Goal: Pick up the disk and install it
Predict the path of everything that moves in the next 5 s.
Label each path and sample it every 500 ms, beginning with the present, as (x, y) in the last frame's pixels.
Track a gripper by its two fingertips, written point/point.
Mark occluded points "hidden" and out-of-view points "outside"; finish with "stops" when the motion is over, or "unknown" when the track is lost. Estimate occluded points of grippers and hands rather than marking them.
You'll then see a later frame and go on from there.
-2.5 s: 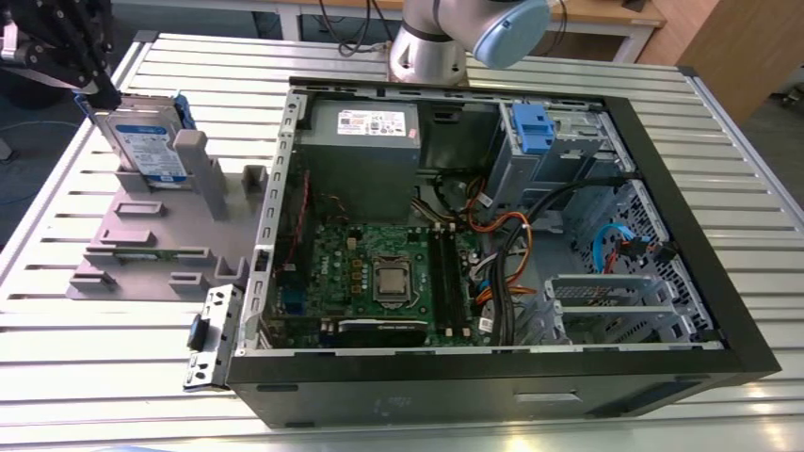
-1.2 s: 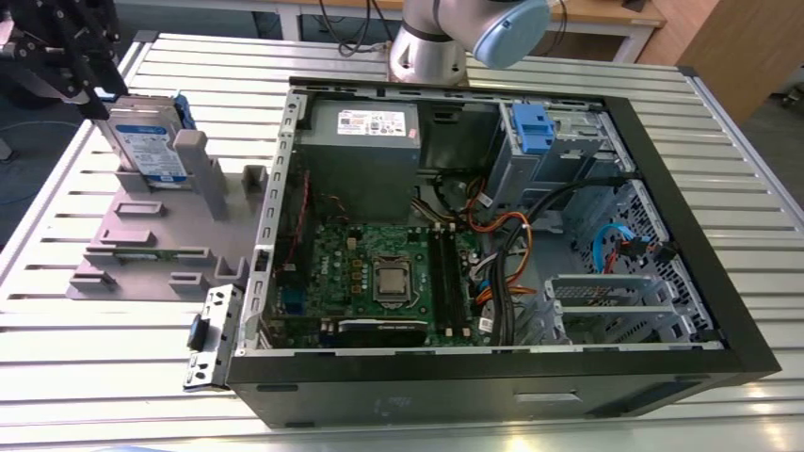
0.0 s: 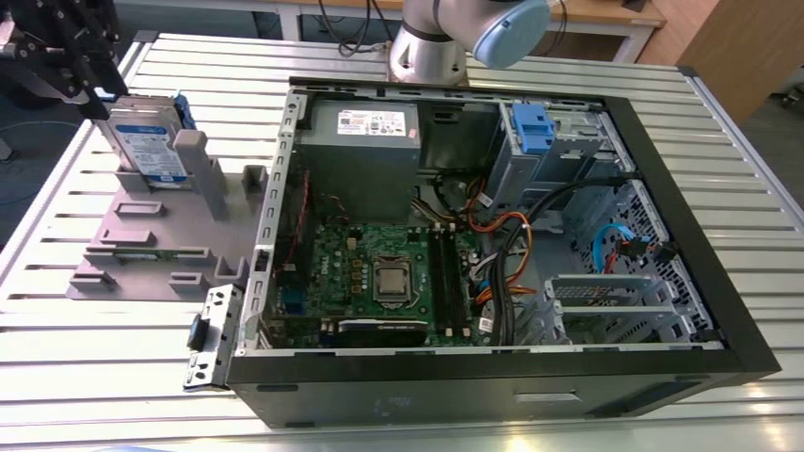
black robot gripper: (100, 118)/(122, 93) (103, 123)/(124, 98) (106, 127)/(127, 102) (108, 132)/(129, 107) (111, 135)/(131, 110) (112, 134)/(132, 109) (113, 130)/(133, 105) (116, 125)/(135, 101) (118, 123)/(136, 99) (118, 119)/(137, 96) (119, 113)/(138, 90)

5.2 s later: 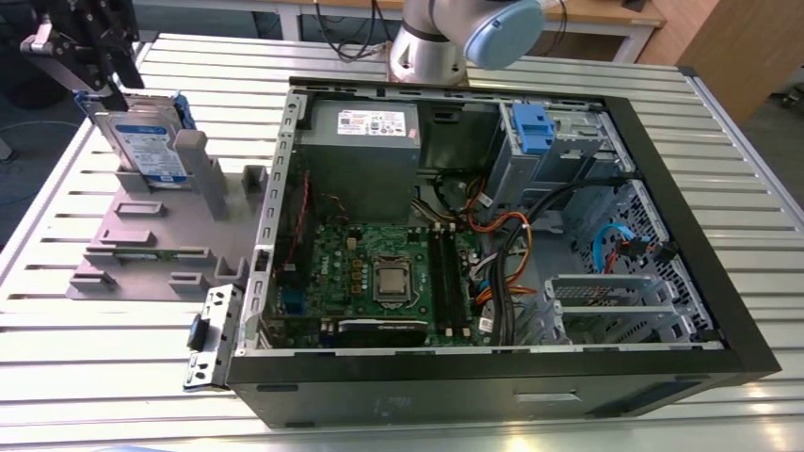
black robot gripper: (119, 110)/(138, 88) (113, 109)/(132, 86) (107, 107)/(126, 84) (106, 109)/(125, 86) (107, 112)/(126, 89) (108, 114)/(127, 92) (109, 117)/(127, 94) (109, 119)/(126, 96) (109, 122)/(126, 98) stops

